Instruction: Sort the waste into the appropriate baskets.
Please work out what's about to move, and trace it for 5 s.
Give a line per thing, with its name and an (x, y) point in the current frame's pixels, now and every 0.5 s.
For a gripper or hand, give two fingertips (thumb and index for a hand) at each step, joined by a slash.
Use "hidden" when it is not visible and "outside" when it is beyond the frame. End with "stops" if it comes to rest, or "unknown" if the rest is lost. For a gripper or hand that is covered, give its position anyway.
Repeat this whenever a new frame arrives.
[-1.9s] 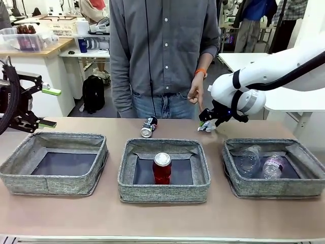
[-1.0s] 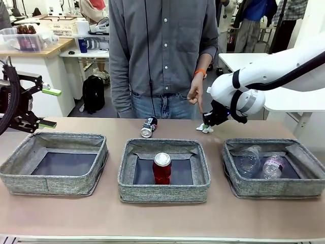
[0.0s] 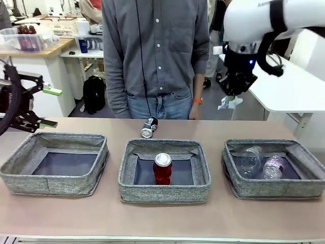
crumpled white paper: (230, 103) (219, 74) (205, 80) (183, 51) (177, 49) (171, 46) (170, 45) (170, 45) (170, 45) (165, 49) (138, 65)
hand on the left: outside outside outside outside outside outside outside (133, 116)/(128, 121) (109, 111)/(99, 119) (104, 120)/(84, 128) (103, 119)/(84, 127)
hand on the right: (190, 123)/(194, 128) (181, 125)/(185, 130) (181, 124)/(185, 130) (184, 126)/(188, 131) (187, 126)/(190, 132) (189, 126)/(193, 132) (190, 127)/(193, 132) stops
robot's left gripper: (60, 95)/(56, 124) (60, 95)/(56, 124) (60, 95)/(56, 124) (60, 95)/(56, 124) (60, 95)/(55, 124) (60, 95)/(55, 124) (60, 95)/(55, 124) (60, 95)/(55, 124) (60, 95)/(55, 124) (60, 95)/(55, 124) (44, 96)/(39, 125)
robot's right gripper: (233, 101)/(230, 101) (224, 73)/(221, 74) (209, 79)/(207, 80) (189, 53)/(186, 53) (175, 47)/(172, 47) (177, 47)/(174, 47) (177, 47)/(174, 47) (177, 47)/(174, 47) (177, 47)/(174, 47) (177, 47)/(174, 47) (152, 64)/(149, 64)

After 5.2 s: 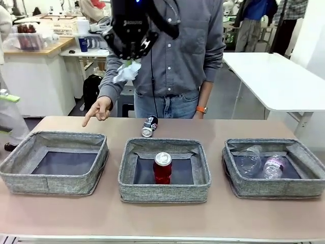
crumpled white paper: (127, 72) (73, 106) (66, 122) (70, 135) (73, 147) (76, 155) stops
hand on the left: (103, 119)/(83, 126) (101, 118)/(81, 126) (100, 118)/(81, 127) (100, 118)/(82, 126) (100, 117)/(82, 125) (109, 118)/(95, 125) (129, 122)/(125, 127) outside outside outside outside
hand on the right: (192, 126)/(196, 132) (190, 126)/(194, 131) (190, 127)/(193, 132) (189, 127)/(192, 132) (188, 127)/(192, 132) (185, 126)/(189, 132) (180, 125)/(184, 131) (181, 126)/(184, 131) (185, 126)/(188, 132) (190, 126)/(194, 132) (191, 127)/(195, 133)
robot's left gripper: (19, 103)/(14, 131) outside outside outside outside outside (49, 93)/(52, 125) (76, 103)/(79, 136) (73, 112)/(75, 146) stops
robot's right gripper: (133, 73)/(130, 73) (80, 104)/(78, 104) (72, 119)/(70, 120) (81, 105)/(62, 113) (81, 106)/(61, 113) (108, 96)/(83, 102) (177, 82)/(149, 77) (227, 117)/(208, 94) (228, 123)/(223, 96) stops

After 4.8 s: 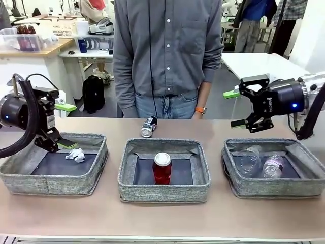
hand on the left: outside outside (141, 100)/(144, 106) (147, 97)/(145, 110) stops
robot's left gripper: (73, 112)/(74, 145) (73, 112)/(74, 146) (73, 112)/(74, 146) (73, 112)/(74, 146) (73, 112)/(74, 146) (130, 100)/(116, 124) (157, 110)/(136, 117) (157, 110)/(136, 117) (156, 113)/(136, 117) (154, 109)/(135, 115) (158, 118)/(139, 120)

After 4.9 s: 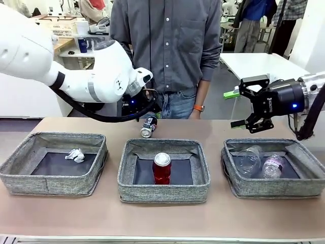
black Pepsi can: (149, 127) (149, 127) (149, 127) (148, 127) (148, 126) (148, 126) (157, 124) (156, 106) (131, 81) (126, 77) (149, 59)
hand on the left: (149, 98)/(146, 111) outside outside outside outside outside outside (131, 122)/(126, 127) outside outside outside
hand on the right: (189, 125)/(192, 131) (188, 125)/(192, 131) (188, 125)/(192, 131) (188, 125)/(192, 131) (188, 124)/(192, 130) (188, 124)/(192, 130) (186, 124)/(191, 130) (183, 125)/(187, 131) (181, 125)/(185, 131) (180, 125)/(184, 131) (183, 126)/(187, 132)
robot's left gripper: (158, 117)/(139, 120) (159, 124)/(141, 124) (155, 124)/(137, 123) (155, 128)/(140, 127) (151, 130)/(143, 129) (150, 129)/(144, 129) (157, 129)/(149, 128) (169, 113)/(160, 115) (134, 81)/(122, 86) (138, 86)/(126, 92) (166, 58)/(152, 64)

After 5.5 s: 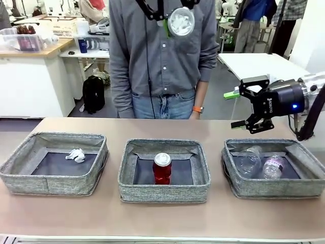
black Pepsi can: (180, 22) (174, 30) (170, 36) (170, 37) (171, 37) (171, 37) (171, 37) (171, 39) (161, 89) (152, 110) (144, 134)
hand on the left: outside outside outside outside (145, 118)/(141, 123) (161, 110)/(157, 121) (164, 113)/(154, 127) (164, 114)/(154, 128) stops
robot's left gripper: (188, 32)/(172, 37) (178, 45)/(162, 47) (178, 45)/(162, 47) (178, 45)/(162, 48) (178, 45)/(162, 48) (178, 45)/(162, 48) (178, 45)/(162, 48) (177, 49)/(162, 51) (169, 96)/(155, 96) (152, 134)/(140, 134) (157, 129)/(135, 128)

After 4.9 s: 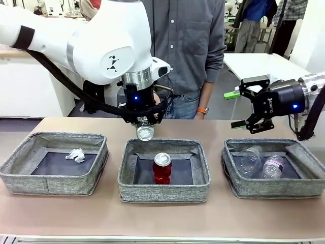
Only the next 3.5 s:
black Pepsi can: (144, 127) (143, 160) (144, 173) stops
hand on the left: (161, 113)/(152, 128) (160, 113)/(151, 127) (154, 111)/(147, 124) (140, 112)/(137, 120) outside outside outside outside
hand on the right: (193, 128)/(197, 133) (192, 127)/(195, 133) (188, 127)/(192, 133) (182, 126)/(186, 132) (178, 126)/(182, 131) stops
robot's left gripper: (155, 130)/(138, 129) (157, 129)/(135, 128) (160, 126)/(133, 126) (155, 104)/(133, 111) (106, 91)/(99, 117) (68, 93)/(66, 123) (77, 97)/(74, 127) (76, 97)/(73, 126)

